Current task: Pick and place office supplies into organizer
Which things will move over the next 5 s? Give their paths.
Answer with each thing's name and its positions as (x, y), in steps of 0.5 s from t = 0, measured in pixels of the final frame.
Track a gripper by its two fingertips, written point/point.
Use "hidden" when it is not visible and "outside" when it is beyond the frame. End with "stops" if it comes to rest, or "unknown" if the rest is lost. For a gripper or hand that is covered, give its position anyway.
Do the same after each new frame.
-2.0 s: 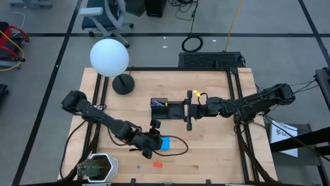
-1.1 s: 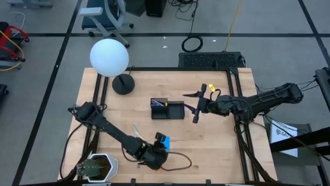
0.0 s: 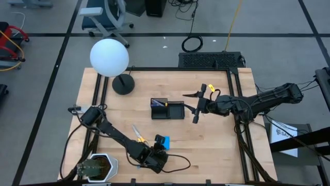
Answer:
robot's left gripper: (166, 149)/(165, 152) (166, 148)/(165, 151) (166, 147)/(165, 150) (166, 147)/(165, 150) (164, 147)/(163, 150) (163, 145)/(162, 149) (163, 144)/(162, 147) (163, 141)/(163, 145) stops

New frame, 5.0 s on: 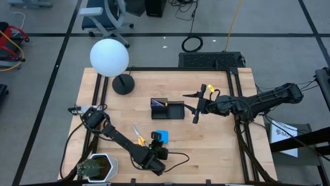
small blue box of clips: (162, 137) (164, 130) (168, 124) (171, 118) (174, 113) (176, 107) (177, 108) (177, 111) stops
robot's left gripper: (163, 142)/(163, 142) (166, 136)/(166, 136) (169, 128)/(169, 128) (174, 124)/(174, 124) (178, 117)/(178, 117) (179, 112)/(179, 112) (179, 111)/(179, 111) (178, 107)/(178, 112) (176, 110)/(176, 115) (174, 115)/(174, 121) (170, 121)/(169, 127)

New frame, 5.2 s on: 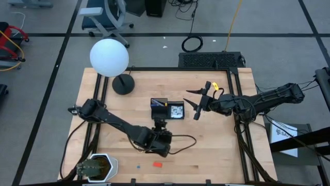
robot's left gripper: (167, 122)/(166, 129) (160, 127)/(159, 133) (154, 136)/(151, 142) (154, 144)/(150, 150) (153, 147)/(148, 152) (151, 143)/(146, 148) (152, 142)/(148, 147) (152, 141)/(151, 148) (154, 147)/(156, 153) (155, 147)/(160, 152) (152, 145)/(158, 147)
robot's right gripper: (184, 98)/(186, 91) (184, 98)/(186, 91) (184, 98)/(186, 91) (184, 98)/(186, 91) (184, 98)/(186, 91) (184, 98)/(186, 91) (184, 98)/(186, 91) (184, 98)/(186, 91) (184, 98)/(186, 91) (184, 98)/(186, 91) (186, 90)/(190, 83)

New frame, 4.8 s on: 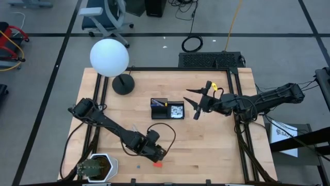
yellow-handled scissors: (141, 140) (141, 140) (141, 140) (141, 140) (142, 139) (145, 136) (147, 134) (149, 125) (149, 111) (147, 99) (145, 86)
robot's left gripper: (155, 145)/(160, 149) (150, 149)/(156, 150) (151, 147)/(157, 148) (147, 146)/(153, 147) (147, 147)/(153, 148) (147, 147)/(150, 148) (150, 147)/(150, 147) (153, 142)/(154, 142) (152, 123)/(152, 123) (148, 106)/(148, 106) (151, 98)/(152, 99)
robot's right gripper: (184, 97)/(186, 90) (193, 80)/(198, 75) (193, 81)/(198, 76) (193, 81)/(198, 76) (193, 83)/(198, 78) (192, 83)/(198, 78) (192, 83)/(198, 78) (193, 83)/(197, 78) (185, 97)/(188, 91) stops

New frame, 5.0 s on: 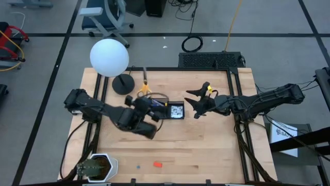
yellow-handled scissors: (145, 86) (164, 92) (170, 99) (175, 103) (176, 104) (177, 105) (178, 106) (178, 106) (178, 106) (178, 106) (176, 108)
robot's left gripper: (151, 98)/(152, 99) (166, 105)/(166, 105) (170, 113)/(170, 113) (175, 117)/(175, 117) (178, 119)/(178, 119) (178, 120)/(178, 121) (178, 120)/(178, 121) (176, 119)/(177, 121) (175, 117)/(178, 123) (170, 113)/(173, 119) (159, 106)/(163, 112)
robot's right gripper: (185, 98)/(186, 91) (184, 104)/(184, 100) (181, 103)/(180, 102) (178, 106)/(177, 105) (177, 108)/(175, 107) (178, 107)/(177, 107) (177, 106)/(177, 106) (177, 106)/(177, 106) (177, 106)/(177, 106) (177, 106)/(177, 106) (176, 104)/(176, 103)

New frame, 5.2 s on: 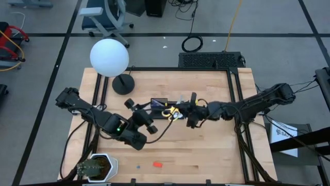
yellow-handled scissors: (174, 110) (180, 106) (186, 94) (184, 90) (184, 91) (184, 91) (184, 90) (171, 93) (166, 96) (163, 99) (158, 103)
robot's left gripper: (152, 101)/(157, 107) (143, 95)/(148, 100) (139, 91)/(145, 94) (141, 90)/(146, 92) (173, 103)/(174, 105) (175, 114)/(176, 117) (150, 99)/(151, 101) stops
robot's right gripper: (173, 107)/(173, 106) (175, 106)/(175, 105) (180, 94)/(180, 93) (180, 89)/(180, 88) (180, 90)/(180, 89) (180, 90)/(180, 89) (180, 90)/(179, 89) (168, 93)/(168, 92) (163, 96)/(163, 95) (163, 97)/(163, 95) (163, 97)/(162, 92)

